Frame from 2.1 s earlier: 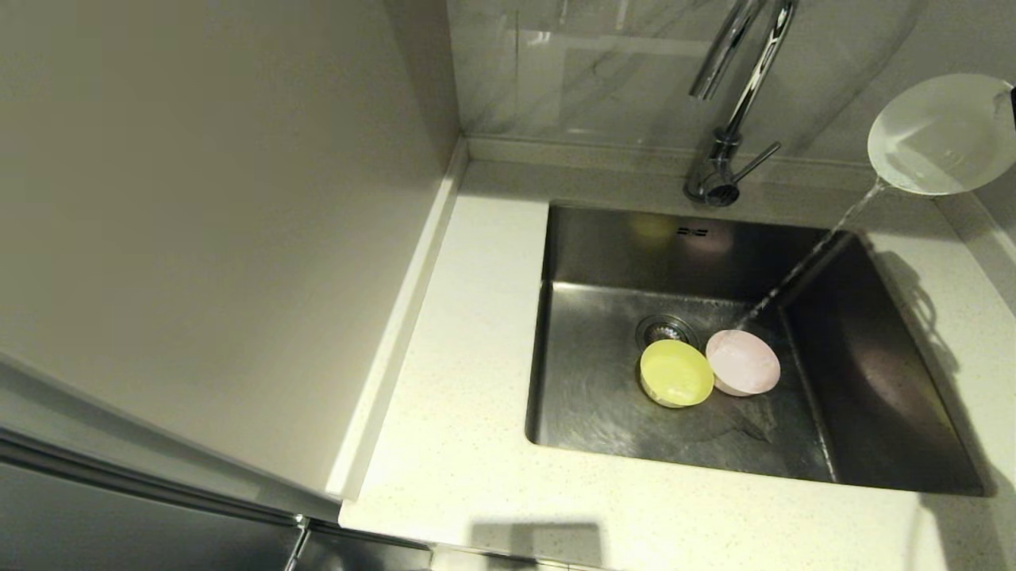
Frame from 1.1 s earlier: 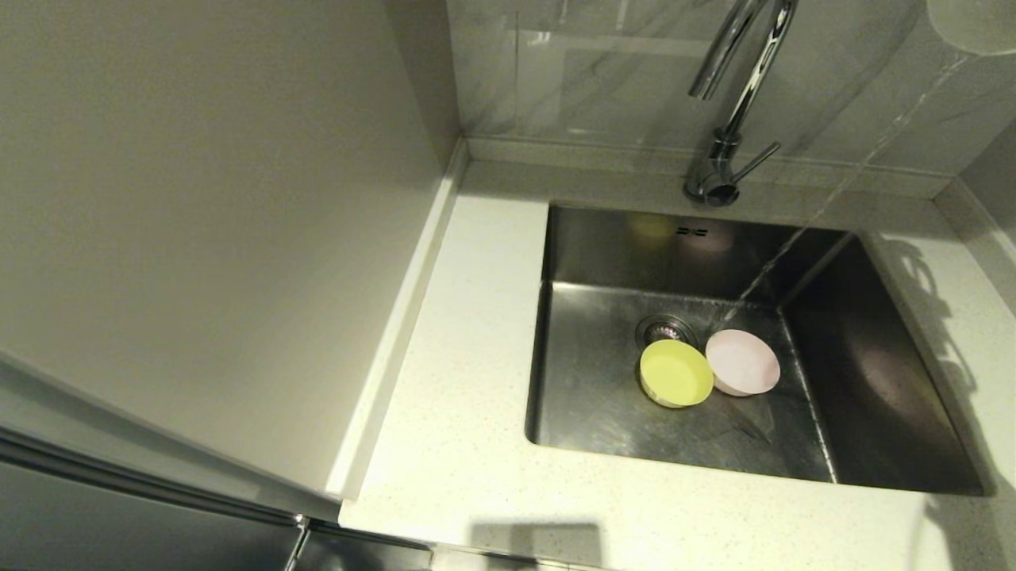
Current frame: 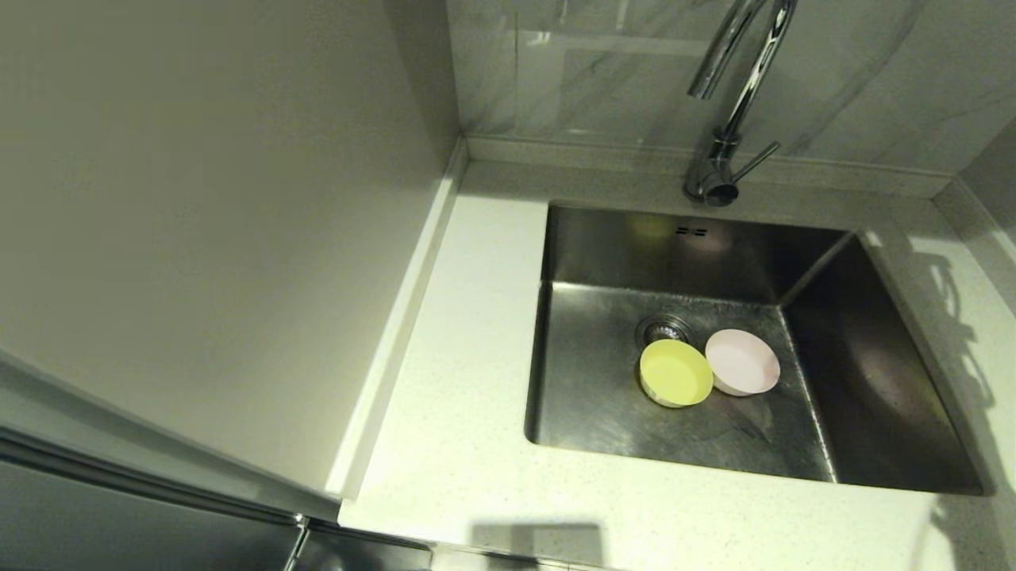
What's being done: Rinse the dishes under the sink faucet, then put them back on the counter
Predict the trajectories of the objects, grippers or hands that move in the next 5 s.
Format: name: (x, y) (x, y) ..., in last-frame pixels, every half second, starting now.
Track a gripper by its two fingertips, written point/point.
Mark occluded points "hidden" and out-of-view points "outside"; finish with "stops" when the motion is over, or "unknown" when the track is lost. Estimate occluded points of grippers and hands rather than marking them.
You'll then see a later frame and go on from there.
white bowl: hidden hidden hidden hidden (992, 220) (973, 238) (958, 252) stops
robot's right gripper: outside outside outside outside outside outside (1006, 230)/outside (1004, 159)/outside (938, 94)/(1014, 88) (916, 167)/(1001, 166) (874, 232)/(962, 222)

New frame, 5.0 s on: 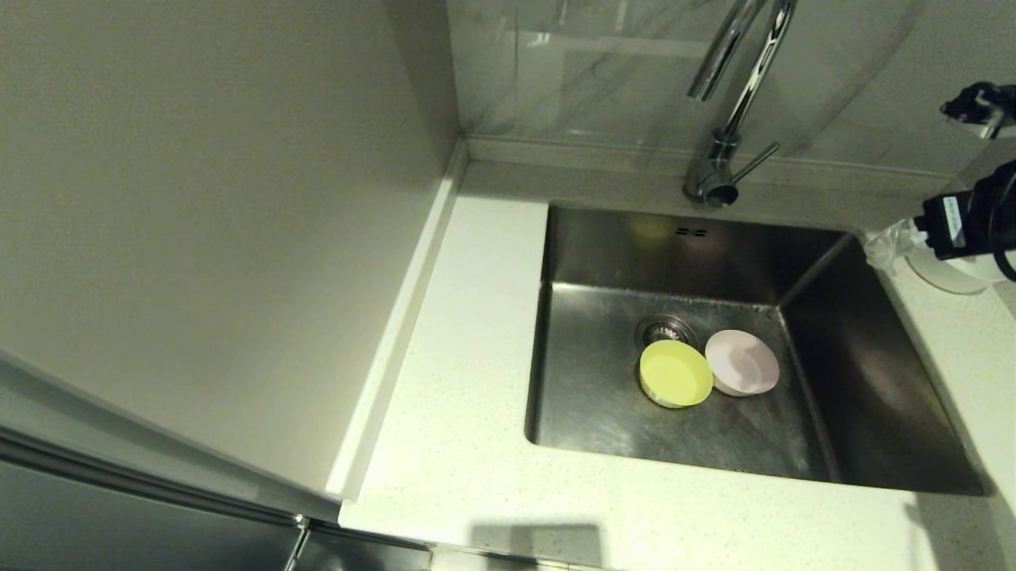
pink bowl: (741, 363) (741, 363) (741, 363) (741, 363) (741, 363) (741, 363) (741, 363) (745, 357) (754, 338) (731, 316) (704, 292)
robot's right gripper: (874, 232)/(962, 222) (796, 256)/(864, 241) (734, 285)/(791, 270) (710, 304)/(772, 302) (691, 317)/(749, 325) (687, 309)/(741, 320) (700, 321)/(753, 331) (716, 327)/(735, 330) (727, 303)/(729, 303) (732, 279)/(733, 279) (692, 238)/(693, 239)

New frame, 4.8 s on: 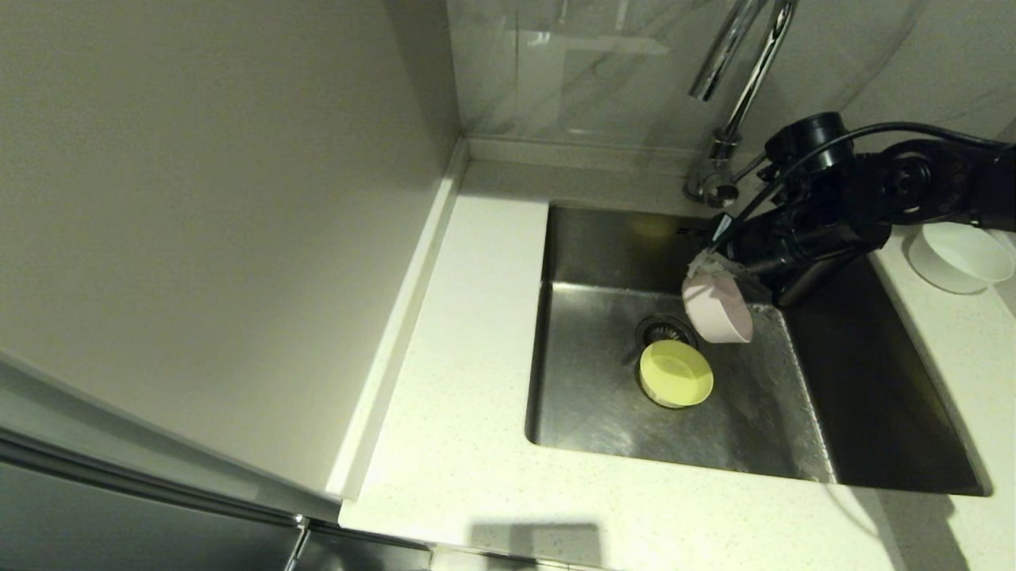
pink bowl: (718, 303) (697, 278) (720, 232) (763, 161) (795, 129) (829, 114) (862, 121) (946, 41) (957, 109) (977, 134) (996, 130)
robot's right gripper: (703, 256)/(704, 257) (692, 215)/(693, 216) (718, 174)/(718, 176) (778, 84)/(777, 86) (789, 91)/(788, 93) (852, 18)/(851, 21) (866, 53)/(865, 55) outside (967, 38)/(966, 40) outside outside

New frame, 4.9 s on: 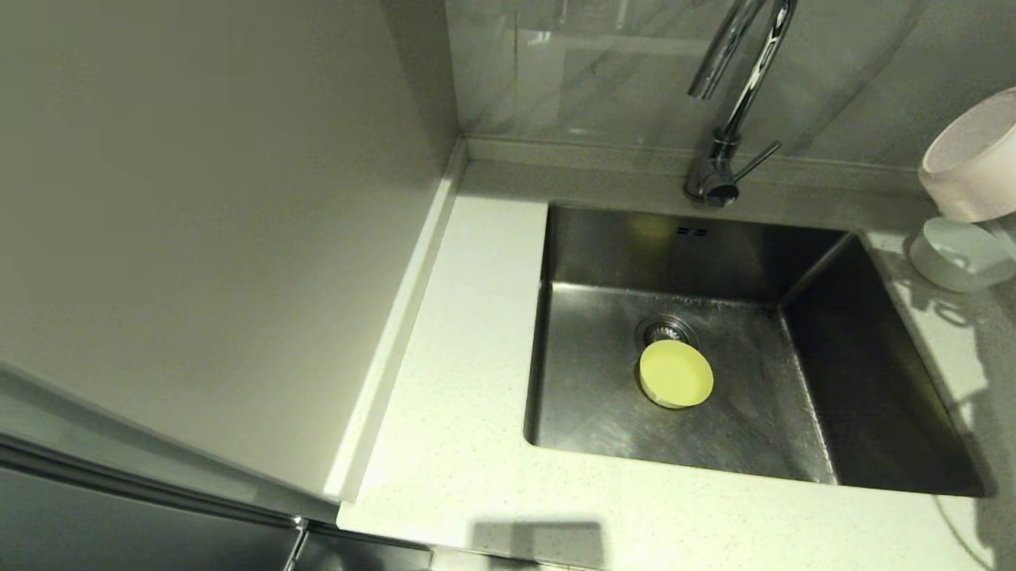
pink bowl: (992, 152) (999, 74) (887, 82) (956, 326) (976, 356) (984, 333) stops
robot's right gripper: (1009, 79)/(1009, 81) outside outside/(886, 1) (886, 299)/(888, 301) (959, 277)/(961, 276) (961, 339)/(963, 338) (945, 325)/(946, 324) (946, 318)/(948, 317) (924, 314)/(955, 299) (907, 294)/(963, 267) (845, 267)/(906, 229)

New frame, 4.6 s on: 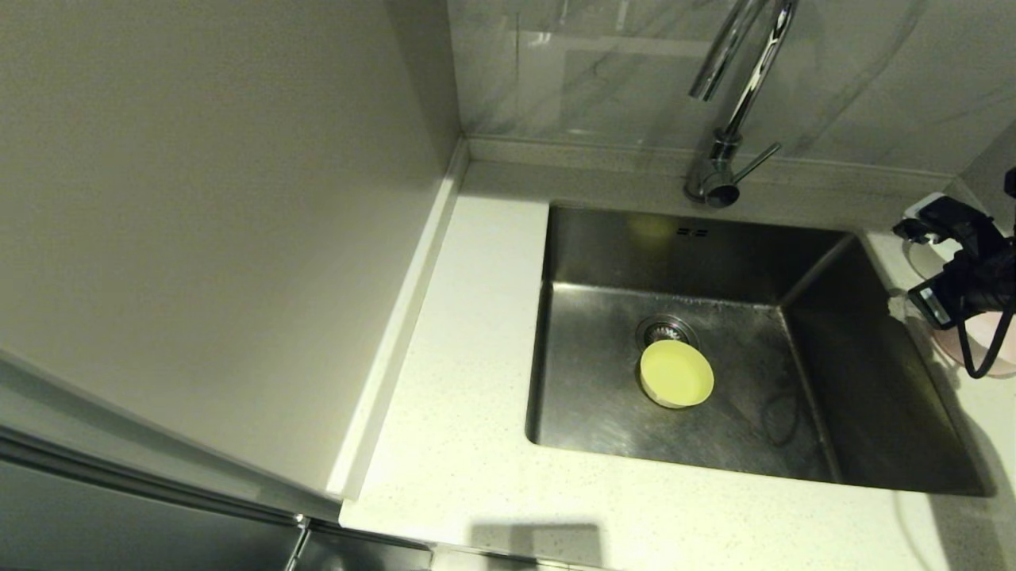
yellow bowl: (676, 374) (676, 374) (676, 374) (676, 374) (676, 374) (676, 374) (675, 372) (690, 360) (723, 340) (766, 290) (828, 215)
robot's right gripper: (900, 287)/(959, 257) (819, 272)/(877, 234) (740, 309)/(786, 274) (720, 338)/(764, 307) (705, 352)/(746, 322) (688, 357)/(729, 329) (691, 350)/(713, 335) (706, 336)/(707, 335) (747, 309)/(748, 308) (795, 261)/(797, 261) (872, 181)/(874, 180)

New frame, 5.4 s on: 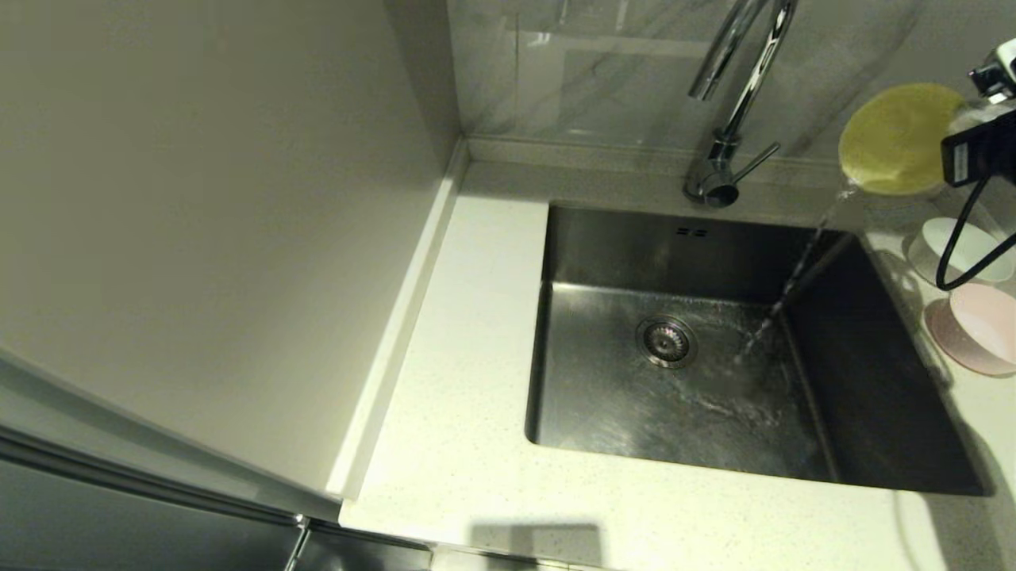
yellow bowl: (906, 140) (988, 45) (992, 59) (997, 44) (989, 78) (1002, 252) (1014, 409) (1014, 447) (1014, 457) stops
robot's right gripper: (961, 99)/(964, 98) outside outside outside outside outside outside outside outside outside outside

